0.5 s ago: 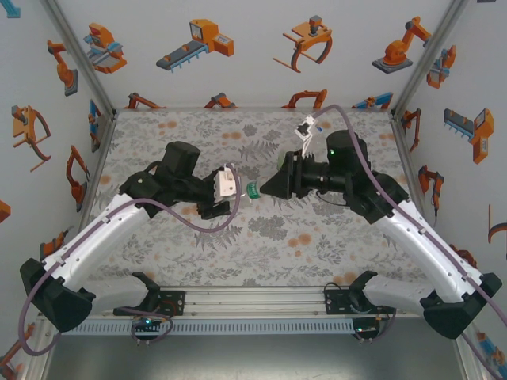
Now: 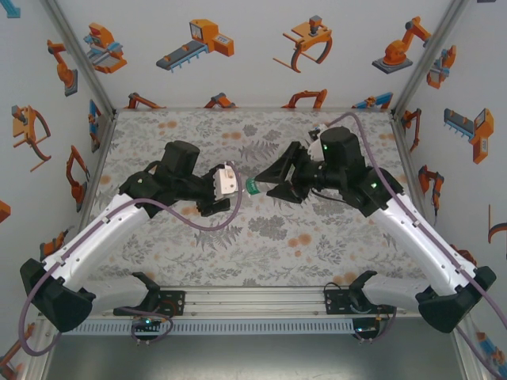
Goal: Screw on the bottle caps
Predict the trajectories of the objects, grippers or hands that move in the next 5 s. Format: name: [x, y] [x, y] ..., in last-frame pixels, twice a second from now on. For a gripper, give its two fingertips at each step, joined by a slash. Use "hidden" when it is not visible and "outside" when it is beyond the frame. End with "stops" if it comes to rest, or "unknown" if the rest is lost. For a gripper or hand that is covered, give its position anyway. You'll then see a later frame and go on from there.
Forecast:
clear bottle with green label: [243, 189] [245, 190] [246, 191] [246, 192] [246, 189] [248, 188] [249, 187] [256, 191] [286, 183] stops
robot's left gripper: [236, 186]/[238, 204] [240, 187]/[241, 205] [242, 190]/[242, 208] [242, 191]/[242, 209] [242, 187]/[243, 205] [243, 187]/[244, 205] [242, 186]/[244, 203] [240, 177]/[245, 205] [233, 170]/[244, 198] [227, 168]/[241, 196] [169, 166]/[197, 174]
robot's right gripper: [265, 166]/[274, 178] [273, 173]/[281, 155] [267, 188]/[266, 167] [265, 188]/[265, 173] [272, 169]/[278, 170] [270, 155]/[281, 162] [270, 161]/[280, 168] [276, 162]/[286, 166] [281, 154]/[293, 153] [281, 148]/[300, 145] [332, 146]/[365, 146]

